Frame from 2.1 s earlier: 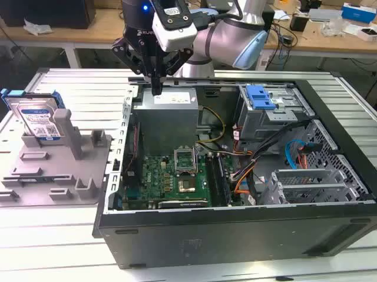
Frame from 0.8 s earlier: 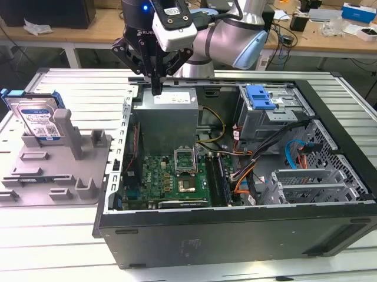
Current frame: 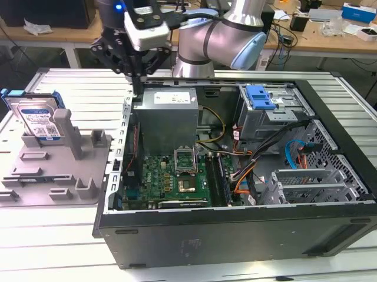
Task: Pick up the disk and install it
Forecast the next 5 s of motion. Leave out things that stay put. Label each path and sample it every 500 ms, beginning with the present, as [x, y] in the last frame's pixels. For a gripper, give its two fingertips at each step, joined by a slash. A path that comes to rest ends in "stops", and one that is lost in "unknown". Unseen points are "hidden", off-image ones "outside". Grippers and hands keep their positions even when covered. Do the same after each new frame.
gripper: [141, 92]/[141, 92] [122, 89]/[121, 89] [109, 87]/[109, 87] [96, 86]/[95, 86] [83, 85]/[83, 85] [67, 83]/[66, 83] [55, 81]/[55, 81] [46, 79]/[46, 79] [35, 76]/[35, 76] stops

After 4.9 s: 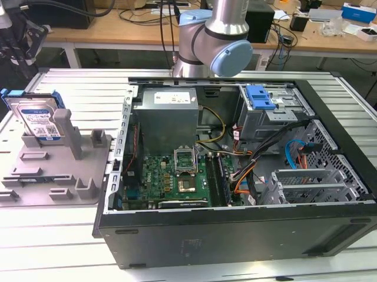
gripper: [33, 76]/[33, 76] [33, 76]/[33, 76] [33, 76]/[33, 76] [33, 76]/[32, 76] [32, 76]/[32, 76] [32, 76]/[31, 76] [36, 75]/[26, 78] [41, 73]/[19, 79] [42, 71]/[16, 80] [41, 70]/[16, 80] [39, 70]/[16, 82]

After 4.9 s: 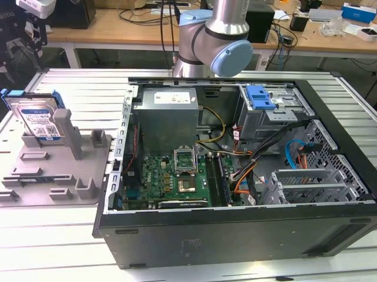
gripper: [39, 70]/[16, 81] [38, 70]/[17, 82] [36, 70]/[17, 83] [35, 70]/[18, 83] [35, 70]/[18, 83] [35, 70]/[18, 83] [35, 70]/[19, 83] [35, 70]/[22, 84] [36, 71]/[26, 86] [26, 71]/[16, 85] [24, 73]/[14, 87]

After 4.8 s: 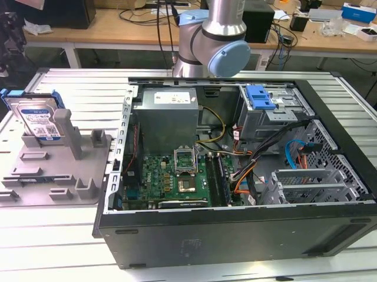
gripper: [25, 72]/[14, 86] [24, 75]/[13, 89] [23, 78]/[13, 92] [23, 80]/[13, 94] [23, 83]/[13, 97] [24, 86]/[14, 100] [24, 87]/[14, 102] [24, 89]/[14, 103] stops

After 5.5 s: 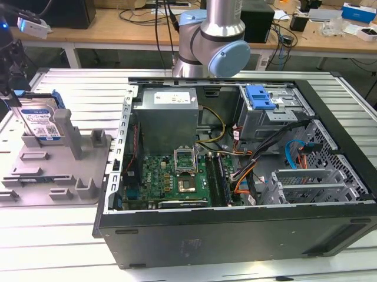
gripper: [26, 92]/[17, 106] [26, 94]/[18, 108] [27, 95]/[18, 110] [27, 97]/[18, 112] [27, 98]/[19, 113] [28, 99]/[19, 114] [28, 102]/[21, 114] stops

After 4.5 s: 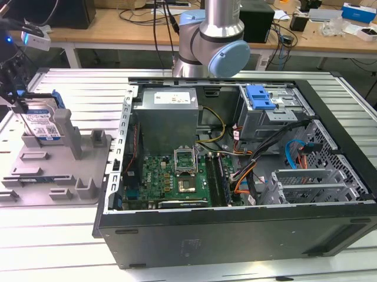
hard disk in blue caddy: [39, 118] [39, 118] [39, 118] [39, 118] [39, 118] [39, 118] [37, 114] [32, 105] [26, 92] [19, 79] [14, 66]
gripper: [28, 104]/[22, 114] [28, 104]/[22, 114] [28, 105]/[23, 113] [28, 105]/[23, 113] [28, 105]/[23, 113] [27, 105]/[23, 113] [25, 100]/[20, 108] [19, 90]/[14, 98] [12, 76]/[6, 84] [3, 62]/outside outside

